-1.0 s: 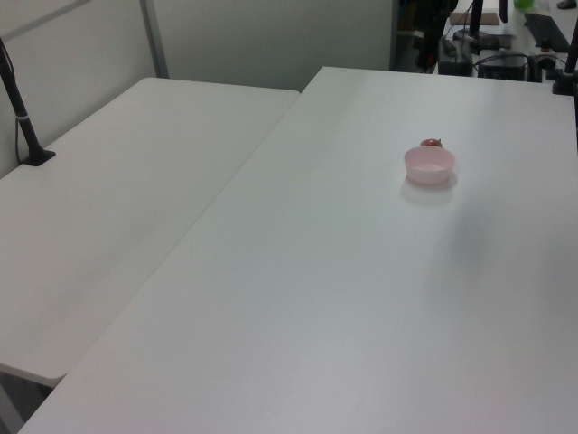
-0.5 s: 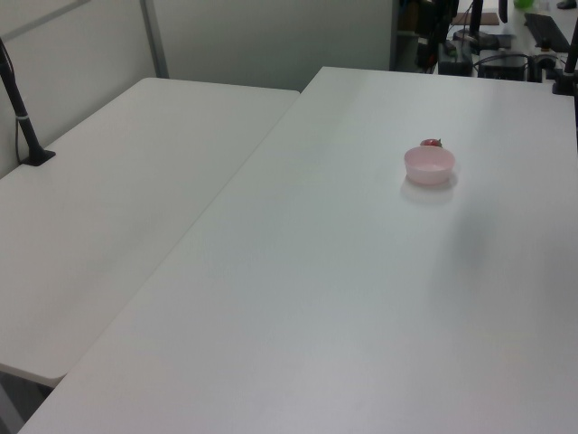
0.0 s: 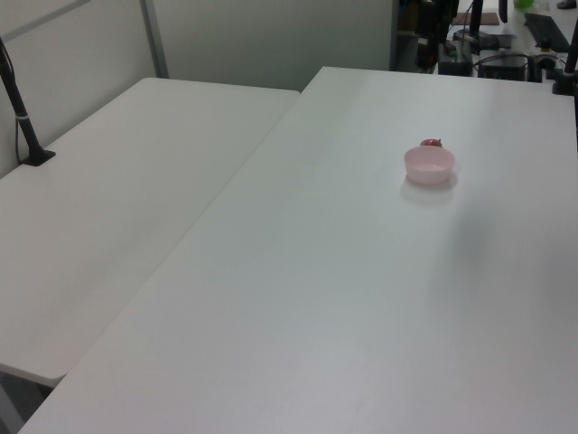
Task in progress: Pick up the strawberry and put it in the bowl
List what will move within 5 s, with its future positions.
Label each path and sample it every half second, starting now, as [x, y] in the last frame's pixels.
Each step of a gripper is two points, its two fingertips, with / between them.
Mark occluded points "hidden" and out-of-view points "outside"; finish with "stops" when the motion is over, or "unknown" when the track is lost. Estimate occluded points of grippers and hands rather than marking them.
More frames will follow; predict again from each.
red strawberry: [431, 146] [431, 146] [431, 146] [431, 146] [431, 146] [430, 146] [427, 142] [429, 121] [427, 147] [430, 168] [430, 170]
gripper: [440, 44]/[423, 56] [461, 52]/[442, 67] [483, 75]/[455, 89] [464, 106]/[437, 118] [453, 130]/[425, 138] [441, 146]/[418, 150] [431, 148]/[419, 151] [433, 125]/[422, 128] [430, 152]/[421, 156] [435, 146]/[415, 156] [443, 87]/[422, 97]

